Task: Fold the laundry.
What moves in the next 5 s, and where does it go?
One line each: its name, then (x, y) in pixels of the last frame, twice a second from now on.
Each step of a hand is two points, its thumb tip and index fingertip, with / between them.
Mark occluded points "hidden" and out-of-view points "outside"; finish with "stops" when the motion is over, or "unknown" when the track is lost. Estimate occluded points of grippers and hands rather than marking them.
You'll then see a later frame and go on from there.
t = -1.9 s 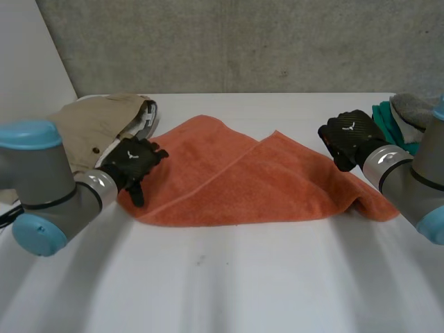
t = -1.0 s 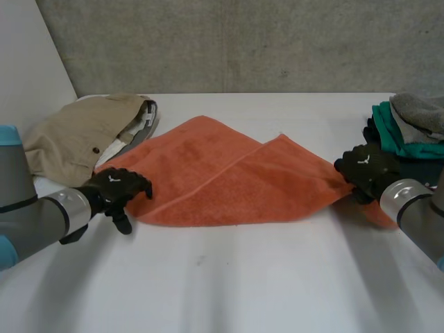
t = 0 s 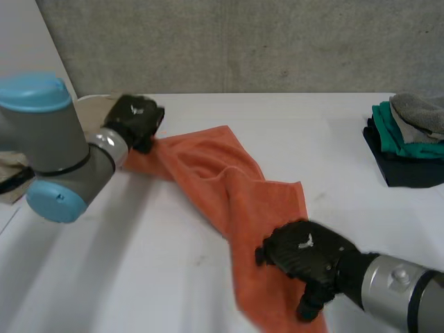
orange towel: (239, 215) (231, 213) (212, 124) (208, 92) (218, 135) (229, 179) stops
left robot hand: (146, 149)/(155, 134) (146, 118)/(157, 98) (141, 60)/(151, 38) (132, 74)/(145, 49) (124, 147)/(142, 117) (116, 220)/(139, 185) (130, 223)/(153, 193) (134, 212)/(155, 183) (137, 208)/(155, 185) (139, 210)/(153, 193) (138, 214)/(153, 195)
right robot hand: (304, 317)/(260, 263) (259, 232)/(243, 194) (293, 81)/(289, 66) (324, 48)/(318, 41) (317, 122)/(310, 108) (311, 196)/(301, 176) (311, 198)/(300, 179) (316, 195)/(305, 177) stops

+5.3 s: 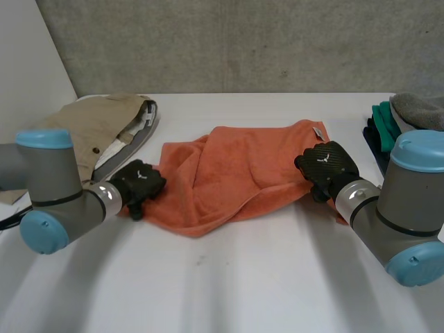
orange towel: (229, 179) (232, 176) (232, 183) (233, 182) (234, 180) (233, 174) (231, 140) (229, 87) (226, 35) (225, 68) (225, 158)
left robot hand: (137, 217)/(153, 196) (146, 192)/(155, 176) (131, 230)/(161, 194) (137, 220)/(159, 193) (143, 200)/(161, 181) (141, 222)/(168, 182) outside outside outside outside (115, 187)/(119, 173)
right robot hand: (318, 198)/(307, 180) (323, 193)/(313, 174) (325, 201)/(314, 182) (321, 204)/(309, 186) (334, 195)/(323, 177) (299, 156)/(287, 136) outside outside outside outside (333, 182)/(323, 165)

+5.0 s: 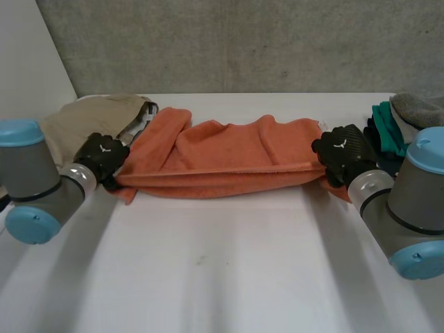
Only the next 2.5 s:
orange towel: (225, 158) (234, 123) (240, 89) (246, 54) (247, 117) (248, 152)
left robot hand: (115, 187)/(119, 173) (78, 83)/(83, 63) (93, 66)/(97, 48) (108, 49)/(112, 33) (116, 137)/(123, 124) (115, 190)/(125, 176)
right robot hand: (333, 182)/(323, 165) (426, 95)/(409, 69) (405, 72)/(393, 49) (384, 50)/(376, 29) (381, 136)/(373, 121) (393, 187)/(386, 174)

